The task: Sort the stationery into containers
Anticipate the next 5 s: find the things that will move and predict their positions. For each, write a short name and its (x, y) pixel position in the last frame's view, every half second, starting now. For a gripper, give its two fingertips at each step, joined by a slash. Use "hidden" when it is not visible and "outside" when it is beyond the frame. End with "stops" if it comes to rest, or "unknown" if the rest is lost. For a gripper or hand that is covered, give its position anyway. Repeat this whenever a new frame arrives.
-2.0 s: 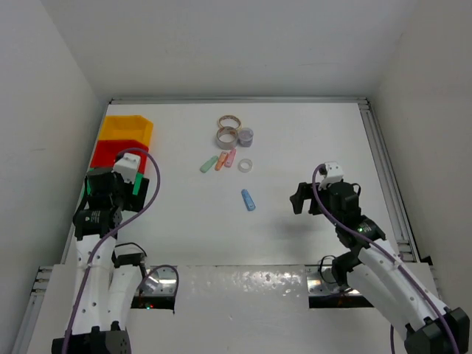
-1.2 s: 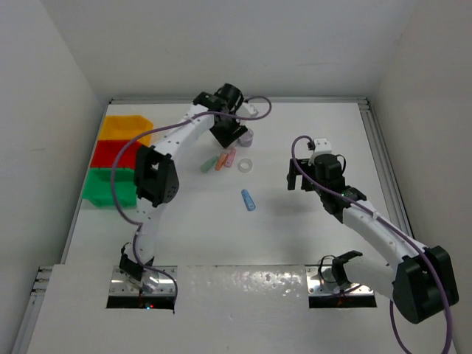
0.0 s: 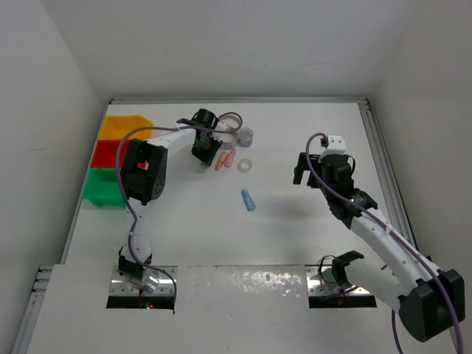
green highlighter: (207, 163) (135, 121) (124, 120) (126, 122) (130, 129) (134, 132) stops
orange highlighter: (221, 161) (221, 161) (221, 161) (221, 161) (221, 161) (221, 161) (221, 161) (221, 161) (221, 160) (175, 131) (110, 111)
robot's left gripper: (204, 161)/(207, 163) (134, 119)/(138, 119) (123, 120)/(126, 117) (125, 124)/(127, 121) (121, 127)/(129, 115) (172, 95)/(185, 97) (212, 158)/(220, 163) (212, 160)/(220, 165) (220, 160)/(222, 162) (183, 136)/(187, 136) (114, 111)/(116, 108)
robot's right gripper: (297, 168)/(323, 169) (297, 175)/(322, 176) (290, 178)/(314, 180) (288, 176)/(312, 179) (288, 173)/(313, 175) (289, 177)/(315, 177) (299, 189)/(324, 192) (302, 193)/(327, 197) (302, 195)/(327, 198) (302, 193)/(327, 197) (297, 191)/(322, 194)

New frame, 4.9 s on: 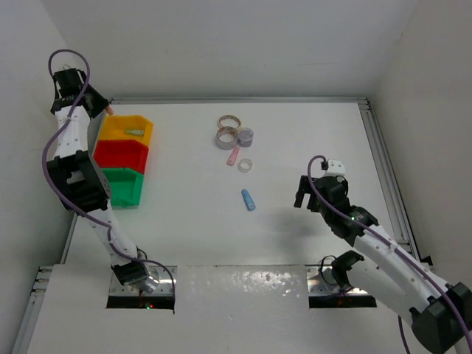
orange highlighter: (107, 108) (121, 121) hidden (121, 135) (121, 135) (121, 135) (121, 135) (121, 135) (121, 135) (121, 135) hidden
blue highlighter: (248, 200) (248, 200) (248, 200) (248, 200) (248, 200) hidden hidden hidden hidden (252, 189) (187, 128)
robot's left gripper: (105, 107)/(108, 104) (123, 124)/(125, 121) (123, 113)/(130, 109) (234, 155)/(240, 161) (241, 189)/(238, 204) (251, 194)/(246, 205) (252, 195)/(252, 196) (253, 190)/(252, 198) (257, 193)/(256, 196) (252, 190)/(252, 193) (198, 131)/(202, 131)
robot's right gripper: (298, 193)/(323, 196) (296, 189)/(321, 192) (295, 187)/(320, 188) (298, 188)/(322, 190) (301, 197)/(325, 200) (302, 201)/(326, 204) (303, 202)/(327, 205) (305, 202)/(329, 205) (308, 204)/(333, 207) (314, 202)/(339, 206) (310, 198)/(335, 202)

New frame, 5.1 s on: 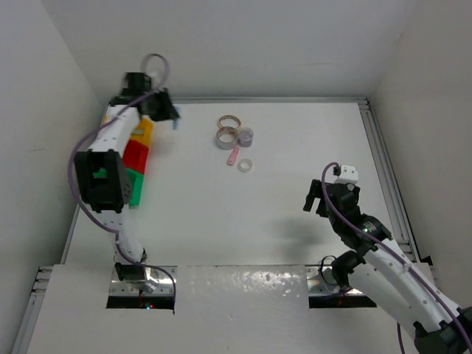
pink highlighter: (233, 156) (233, 156) (233, 156) (233, 156) (233, 156) (231, 156) (231, 157) (207, 144) (114, 108) (121, 120) (127, 135)
blue highlighter: (176, 118) (127, 119) (129, 128) (131, 132) stops
robot's left gripper: (174, 117)/(177, 117) (124, 119)/(126, 117) (125, 125)/(130, 120) (128, 93)/(135, 90) (226, 140)/(234, 144) (228, 153)/(235, 158) (235, 158)/(236, 158) (208, 136)/(211, 137) (113, 104)/(116, 102) (119, 118)/(122, 116) (115, 120)/(122, 115)
robot's right gripper: (308, 196)/(333, 200) (298, 187)/(323, 190) (297, 188)/(322, 190) (297, 186)/(322, 188) (298, 187)/(322, 189) (301, 192)/(326, 194) (302, 193)/(327, 195) (304, 192)/(330, 195) (300, 192)/(325, 194) stops

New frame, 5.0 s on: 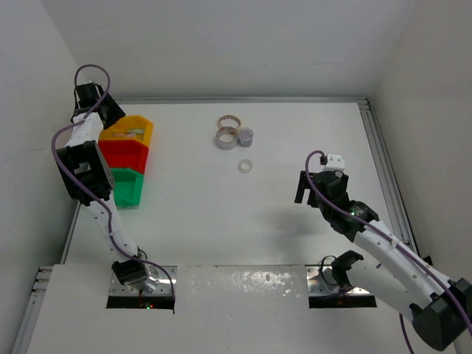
wide grey tape roll: (227, 138) (227, 138) (227, 138) (221, 138) (186, 127) (119, 138) (121, 146) (121, 145) (120, 146) (118, 150) (119, 156)
robot's left gripper: (115, 120)/(122, 115) (180, 93)/(188, 93) (208, 130)/(216, 133) (217, 139)/(217, 139) (168, 111)/(169, 112) (109, 143)/(109, 143) (110, 145)/(110, 145) (109, 143)/(109, 143) (108, 145)/(108, 145) (106, 151)/(106, 151) (109, 153)/(112, 153)

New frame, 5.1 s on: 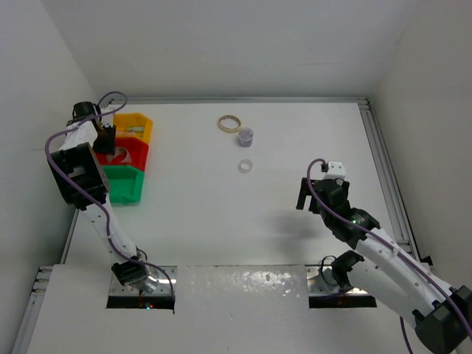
thin beige tape roll: (229, 124) (229, 124) (229, 124) (229, 124) (229, 124) (231, 129) (205, 106) (165, 96) (120, 128) (105, 143) (113, 150)
small clear jar of clips: (246, 137) (246, 137) (246, 137) (246, 137) (246, 137) (248, 145) (250, 152) stops
robot's left gripper: (107, 153)/(113, 153) (105, 142)/(118, 141) (168, 91)/(175, 93) (204, 118)/(219, 123) (215, 117)/(230, 119) (223, 124)/(223, 124) (197, 108)/(197, 108) (146, 93)/(146, 93) (99, 134)/(99, 134) (93, 142)/(93, 142) (102, 150)/(102, 150)
robot's right gripper: (301, 194)/(326, 196) (301, 195)/(326, 197) (296, 194)/(317, 195) (292, 190)/(314, 190) (295, 199)/(317, 200) (296, 200)/(319, 201) (293, 192)/(315, 191) (257, 149)/(278, 146) (252, 171)/(272, 167) (264, 170)/(285, 168) (269, 177)/(291, 176)

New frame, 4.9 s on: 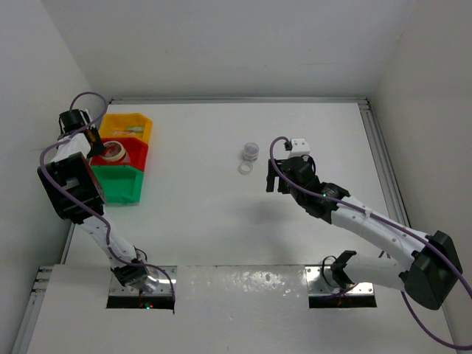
small clear tape roll: (245, 167) (245, 167) (245, 167) (245, 167) (244, 167) (236, 165) (213, 153) (139, 132) (109, 144) (110, 148) (110, 148)
robot's left gripper: (101, 152)/(101, 152) (100, 147)/(104, 146) (99, 127)/(111, 124) (215, 138)/(224, 142) (232, 159)/(241, 164) (237, 163)/(237, 163) (215, 158)/(216, 158) (123, 131)/(123, 131) (105, 144)/(105, 144) (98, 147)/(113, 143) (192, 99)/(213, 109)
robot's right gripper: (269, 176)/(291, 175) (272, 179)/(294, 178) (272, 179)/(295, 178) (277, 181)/(300, 181) (289, 189)/(312, 192) (293, 190)/(316, 193) (301, 191)/(323, 196) (285, 187)/(309, 187) (276, 179)/(299, 178) (276, 179)/(299, 177) (279, 182)/(305, 182)

